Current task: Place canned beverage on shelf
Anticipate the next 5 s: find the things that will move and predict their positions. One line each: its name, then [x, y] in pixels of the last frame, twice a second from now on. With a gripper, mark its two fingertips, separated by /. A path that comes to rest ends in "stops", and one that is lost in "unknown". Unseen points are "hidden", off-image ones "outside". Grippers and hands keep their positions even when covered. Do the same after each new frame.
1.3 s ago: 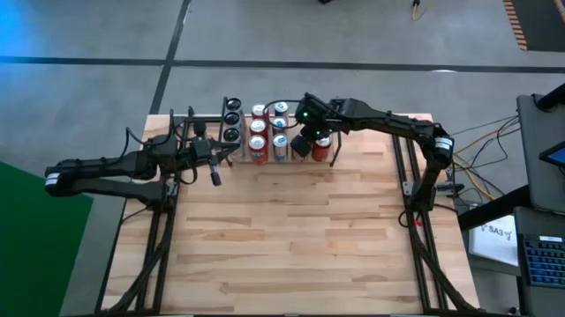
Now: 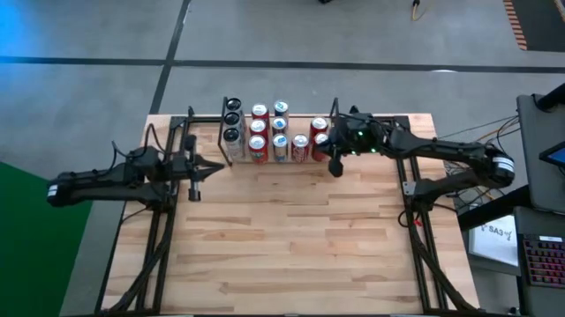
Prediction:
robot's left gripper: [225, 166]/[225, 166] [216, 169]/[216, 169] [214, 171]/[214, 171] [218, 174]/[218, 174] [222, 178]/[222, 178] stops
robot's right gripper: [312, 148]/[312, 148] [326, 154]/[326, 154] [342, 157]/[342, 157] [357, 162]/[357, 162] [356, 170]/[356, 170] stops

